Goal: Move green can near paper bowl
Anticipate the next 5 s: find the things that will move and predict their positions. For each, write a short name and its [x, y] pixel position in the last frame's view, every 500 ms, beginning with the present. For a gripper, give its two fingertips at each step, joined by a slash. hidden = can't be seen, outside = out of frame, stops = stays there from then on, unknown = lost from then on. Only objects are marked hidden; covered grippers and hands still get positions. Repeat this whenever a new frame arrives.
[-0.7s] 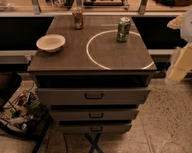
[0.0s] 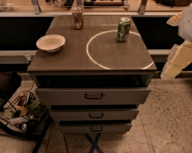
robot gripper with yellow fingers: [164, 78]/[167, 22] [153, 71]/[166, 27] [142, 64]/[165, 32] [138, 48]/[168, 21] [139, 38]/[174, 13] [134, 33]/[169, 12] [126, 31]/[160, 13] [117, 30]/[148, 15] [108, 30]/[137, 17] [111, 26]/[129, 18] [113, 25]/[125, 19]

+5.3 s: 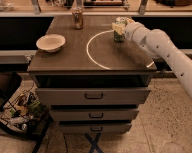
green can: [120, 30] [120, 26] [121, 18] [117, 16] [110, 18] [99, 22] [90, 27] [81, 36] [73, 44] [69, 47] [67, 48]
robot gripper with yellow fingers: [113, 25]/[124, 19] [112, 21]/[124, 15] [113, 13]/[125, 7] [109, 11]/[121, 3] [101, 15]/[114, 6] [89, 19]/[103, 9] [80, 24]/[93, 13] [71, 33]/[84, 23] [65, 40]/[77, 31] [61, 43]/[73, 35] [59, 44]/[71, 36]

